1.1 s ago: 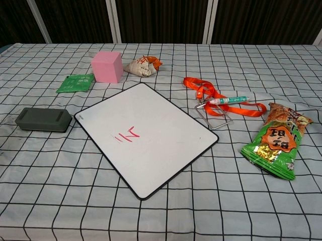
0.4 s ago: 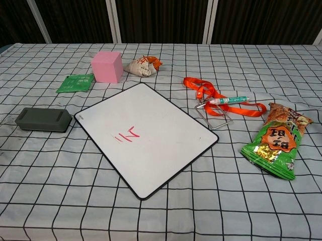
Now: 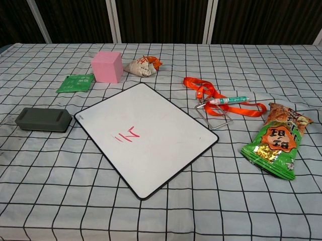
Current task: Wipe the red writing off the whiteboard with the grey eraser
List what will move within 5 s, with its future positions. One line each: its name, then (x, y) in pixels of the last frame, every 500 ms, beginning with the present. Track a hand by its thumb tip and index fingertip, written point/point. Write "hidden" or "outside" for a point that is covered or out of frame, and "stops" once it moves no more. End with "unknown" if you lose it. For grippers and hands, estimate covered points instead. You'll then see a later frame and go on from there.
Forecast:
grey eraser: (44, 119) (44, 119) (44, 119) (44, 119) (44, 119) (44, 119) (44, 119) (45, 115) (65, 100) (102, 97) (129, 112)
five-fingered robot hand: outside outside (0, 103)/(31, 69) (15, 120)/(44, 87) (26, 125)/(51, 100) (32, 123)/(53, 103) (34, 125)/(53, 107) (35, 121)/(53, 105) (54, 106)/(71, 90) (91, 102)/(109, 86) (118, 117)/(135, 101)

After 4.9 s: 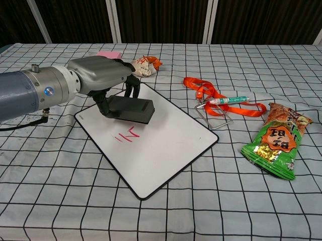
grey eraser: (129, 109) (128, 118) (126, 124) (119, 136) (125, 132) (126, 118) (110, 102) (69, 77) (13, 88) (18, 106) (23, 111)
five-fingered robot hand: (119, 115)/(135, 99) (117, 123)/(134, 107) (115, 129)/(133, 113) (106, 142)/(127, 126) (112, 137)/(133, 123) (115, 125)/(134, 110) (99, 109)/(118, 92) (57, 86)/(78, 66) (0, 95)/(20, 78) (6, 115)/(26, 97) (9, 123)/(43, 84)

